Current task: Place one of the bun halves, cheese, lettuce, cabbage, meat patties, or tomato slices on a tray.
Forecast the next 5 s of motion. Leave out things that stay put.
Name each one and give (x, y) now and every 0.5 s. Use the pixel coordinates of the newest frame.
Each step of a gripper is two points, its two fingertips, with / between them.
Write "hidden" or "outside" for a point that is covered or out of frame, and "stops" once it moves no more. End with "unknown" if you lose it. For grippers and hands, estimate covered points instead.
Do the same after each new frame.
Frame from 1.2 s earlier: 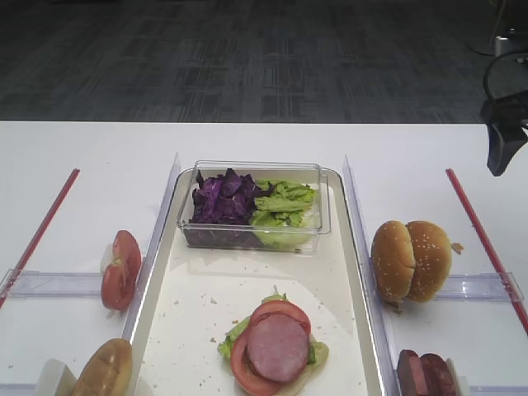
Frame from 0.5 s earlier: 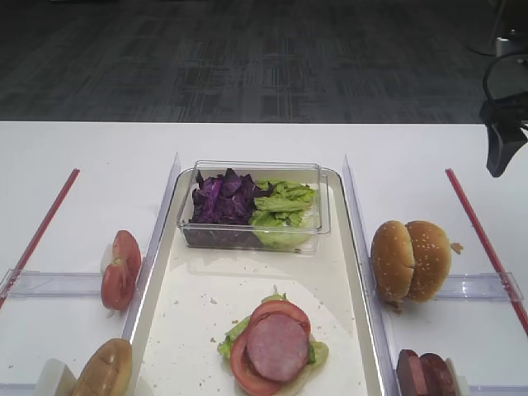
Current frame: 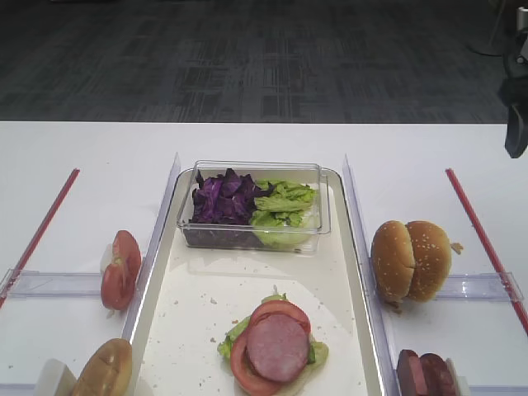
robot's right gripper: (524, 146)/outside outside outside outside stops

